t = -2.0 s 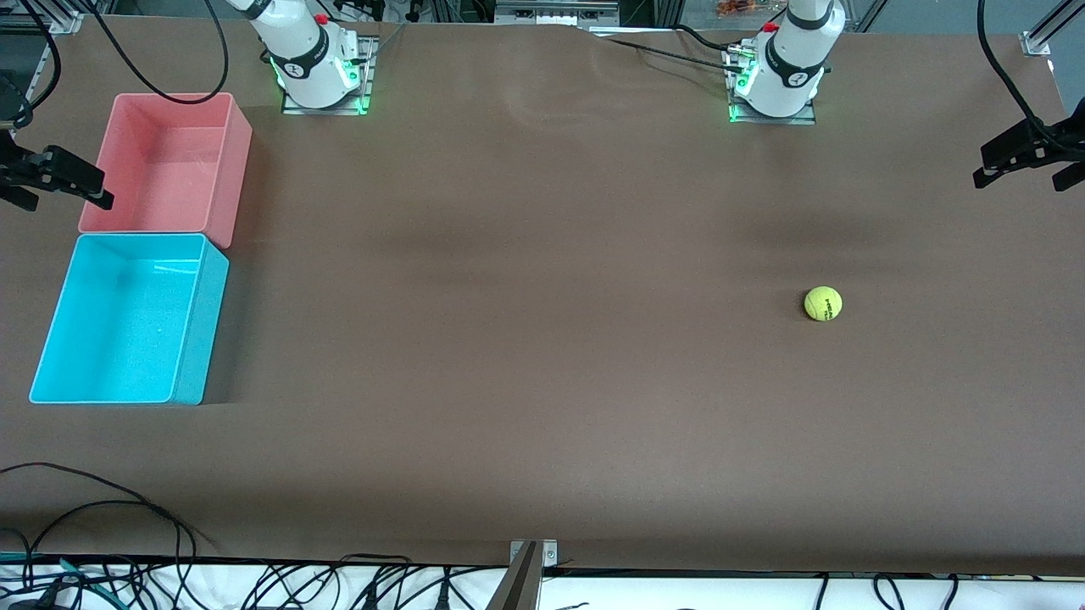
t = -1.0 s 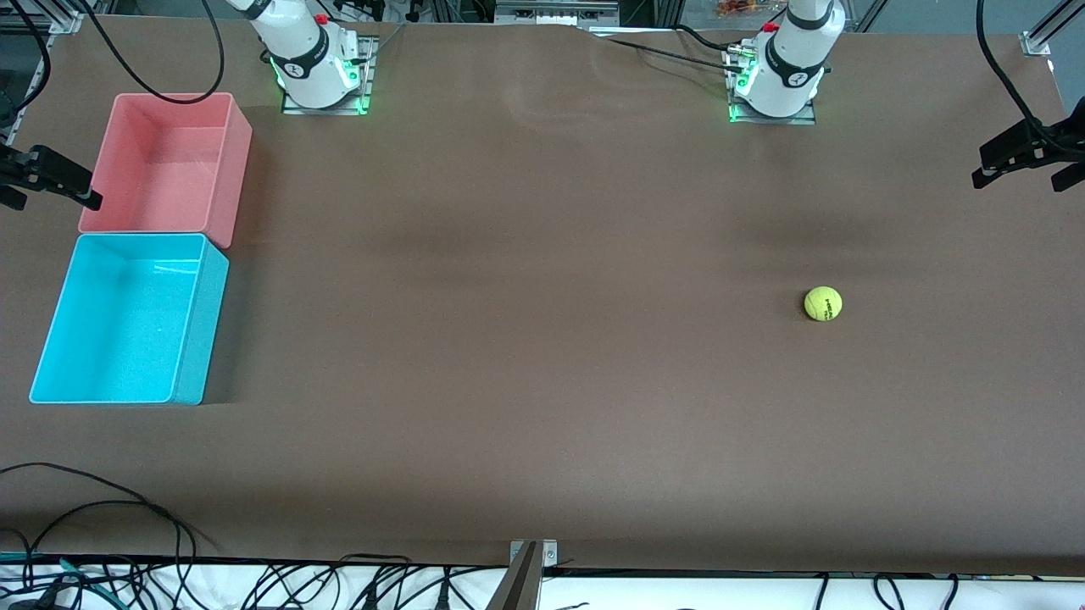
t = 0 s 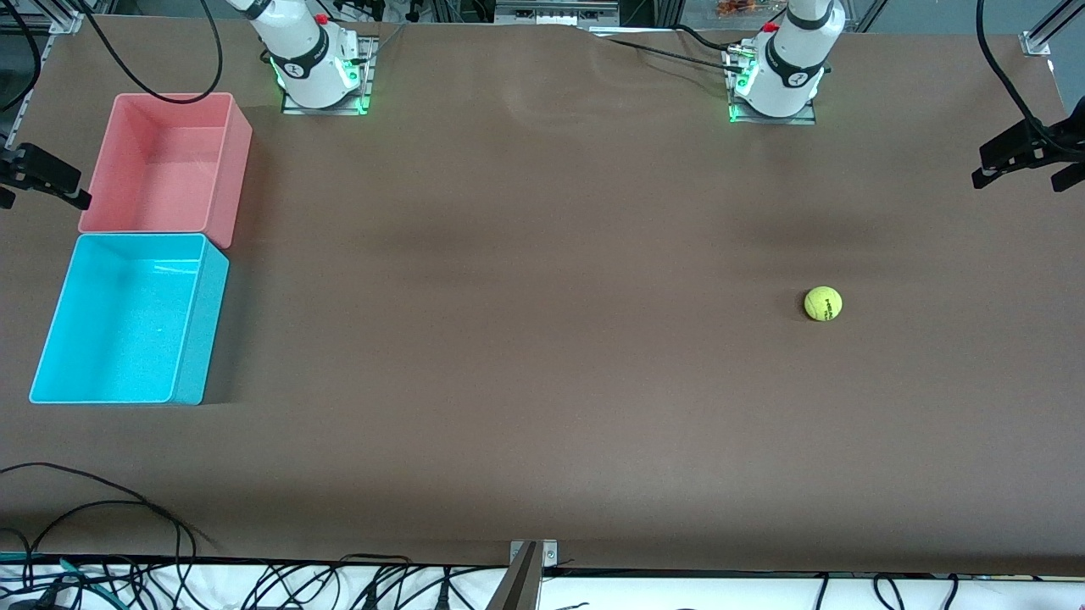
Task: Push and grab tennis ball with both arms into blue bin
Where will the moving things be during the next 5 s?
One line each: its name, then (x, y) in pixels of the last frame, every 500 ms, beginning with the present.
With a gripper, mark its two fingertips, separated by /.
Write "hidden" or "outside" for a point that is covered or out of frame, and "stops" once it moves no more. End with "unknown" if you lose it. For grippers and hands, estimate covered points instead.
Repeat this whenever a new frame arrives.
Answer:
robot's left gripper: (977, 181)/(1051, 184) (976, 181)/(1049, 184) (977, 181)/(1050, 184) (976, 181)/(1050, 184) (977, 181)/(1050, 184) (977, 181)/(1050, 184) (977, 181)/(1050, 184) (977, 181)/(1050, 184) (977, 181)/(1050, 184) (973, 187)/(1045, 189) (936, 228)/(999, 230)

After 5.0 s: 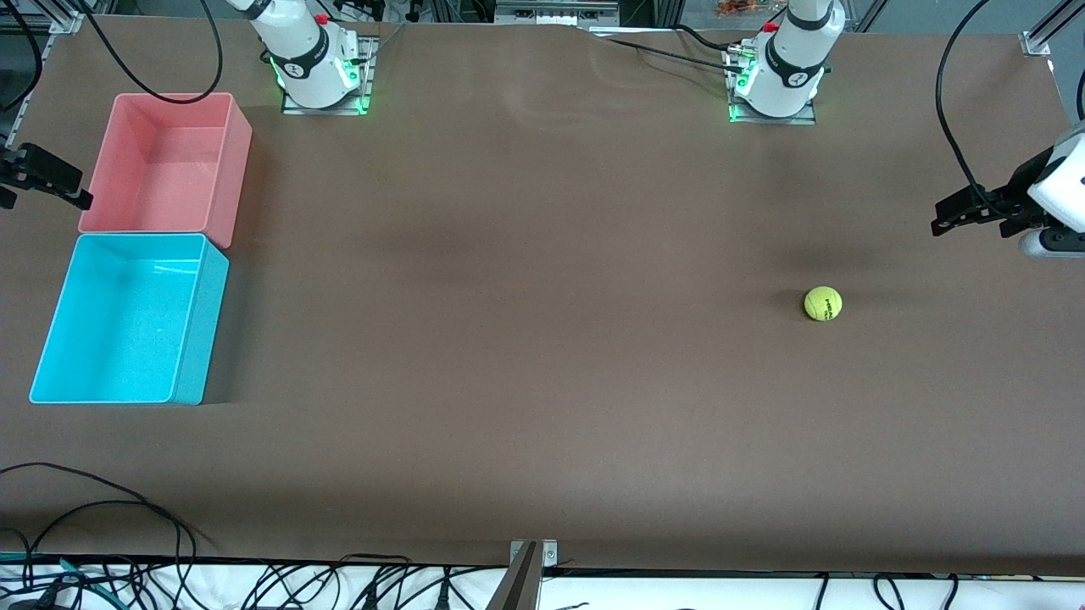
robot's left gripper: (937, 228)/(1000, 230) (911, 243)/(969, 245) (885, 259)/(938, 260) (855, 283)/(904, 284) (827, 288)/(873, 290) (805, 295)/(849, 298) (809, 301)/(854, 304) (830, 298)/(862, 300) (859, 292)/(859, 292) (871, 298)/(872, 299) (873, 308)/(873, 308)
robot's right gripper: (15, 202)/(86, 203) (15, 202)/(86, 203) (17, 203)/(87, 203) (17, 203)/(87, 203) (35, 198)/(103, 198) (58, 206)/(124, 205) stops

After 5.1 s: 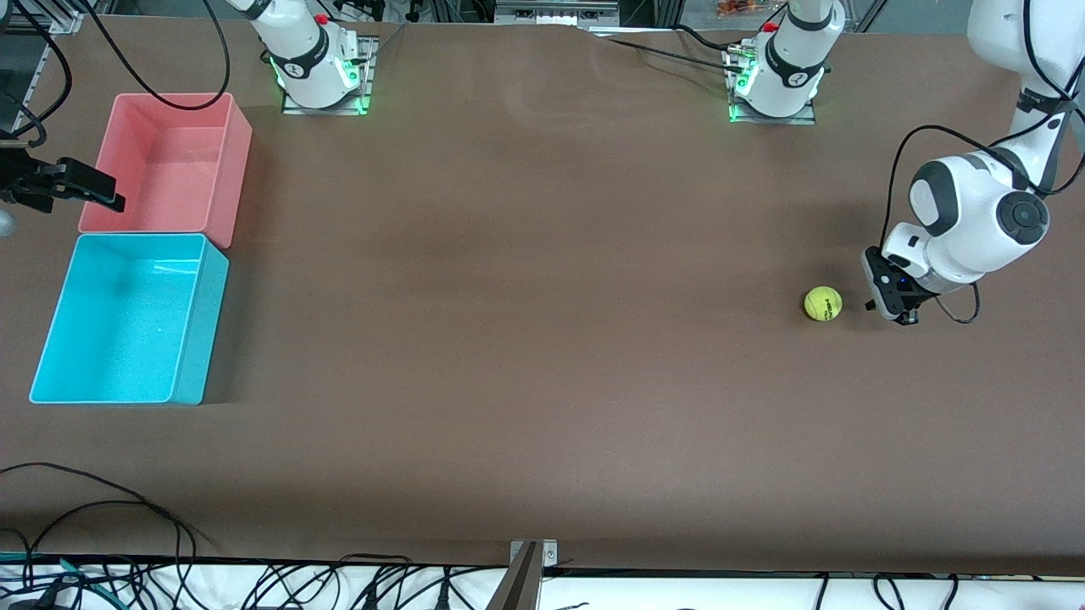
yellow tennis ball: (822, 303) (822, 303) (805, 302) (711, 299) (588, 296) (477, 295) (379, 297) (292, 300) (236, 305) hidden hidden
robot's left gripper: (871, 308)/(872, 309) (857, 314)/(857, 314) (839, 316)/(839, 316) (743, 319)/(743, 319) (745, 324)/(745, 325) (776, 326)/(776, 326) (813, 308)/(821, 316) (836, 281)/(872, 313) (856, 270)/(901, 306) (885, 238)/(938, 272) (937, 192)/(1002, 224)
robot's right gripper: (53, 206)/(119, 205) (53, 206)/(120, 206) (55, 210)/(121, 209) (57, 212)/(123, 210) (79, 219)/(145, 216) (124, 238)/(186, 230) (156, 250)/(212, 241) (202, 271)/(254, 264) (253, 291)/(305, 284) (239, 299)/(292, 291) (225, 308)/(277, 298)

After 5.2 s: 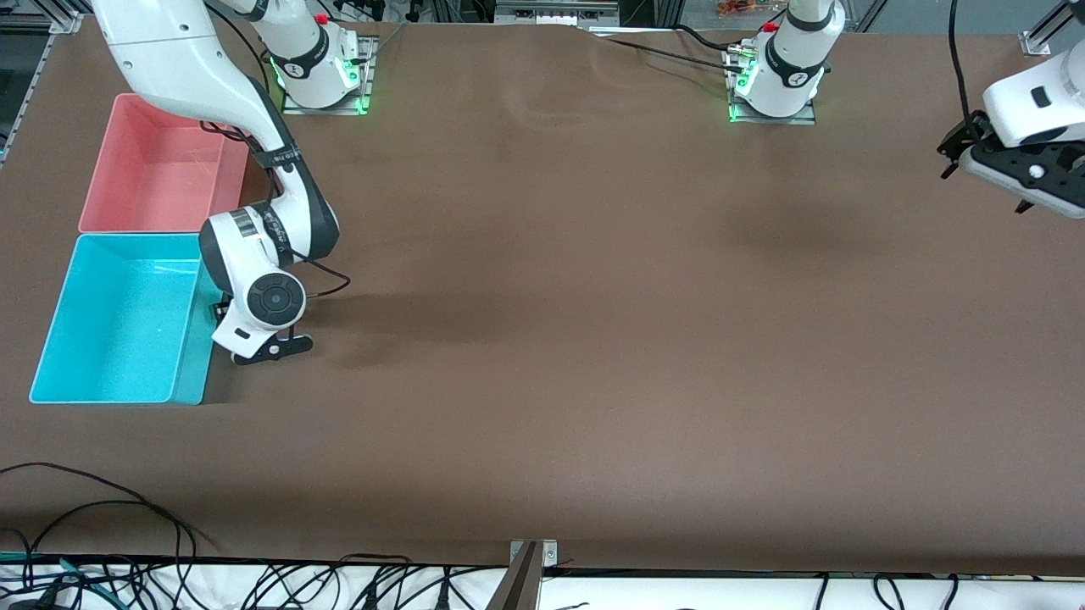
yellow tennis ball: hidden hidden hidden hidden hidden (184, 289) (162, 265) (169, 252) (182, 259) (196, 266) (200, 268)
robot's left gripper: (949, 176)/(1017, 207) (937, 156)/(1006, 183) (930, 152)/(997, 178) (941, 154)/(1010, 178) (932, 162)/(999, 174) (930, 166)/(997, 170) (926, 168)/(993, 173) (920, 167)/(987, 173) (919, 167)/(987, 173) (924, 168)/(992, 174) (928, 178)/(995, 183)
robot's right gripper: (229, 311)/(279, 302) (238, 311)/(287, 305) (247, 310)/(283, 307) (248, 315)/(281, 312) (231, 311)/(269, 309) (159, 290)/(197, 288) (153, 269)/(186, 263) (157, 258)/(188, 249) (165, 263)/(200, 250) (144, 269)/(187, 252) (93, 280)/(143, 264)

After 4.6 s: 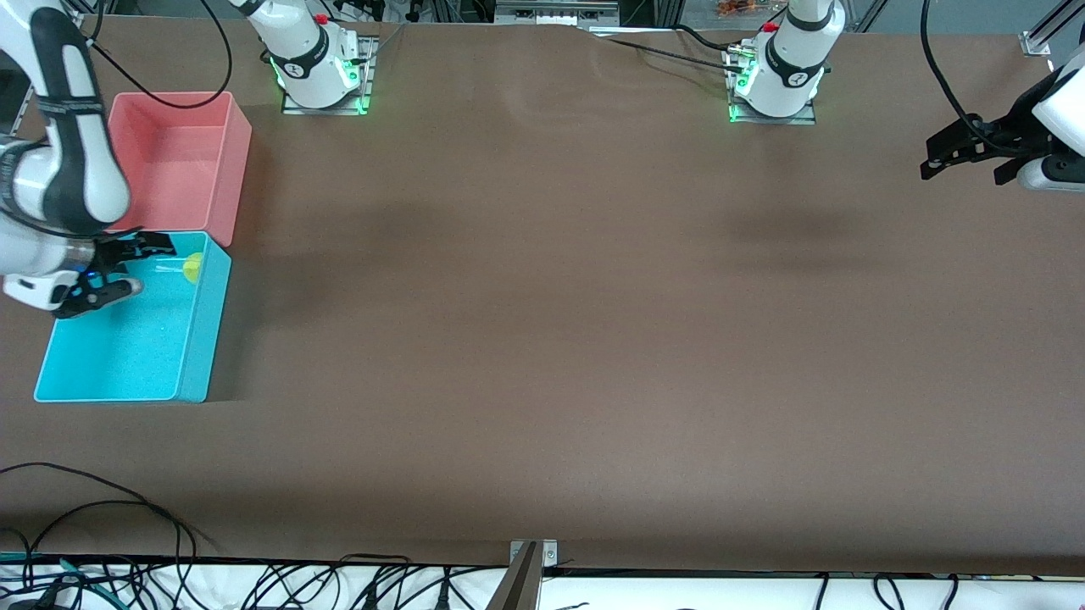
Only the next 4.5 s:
robot's right gripper: (127, 268)/(172, 251) (85, 281)/(138, 268) (56, 261)/(116, 249) (7, 227)/(75, 221) (5, 209)/(76, 208) (26, 169)/(96, 173) (49, 169)/(116, 172) (53, 165)/(121, 165) (66, 173)/(136, 169) (46, 171)/(118, 169)

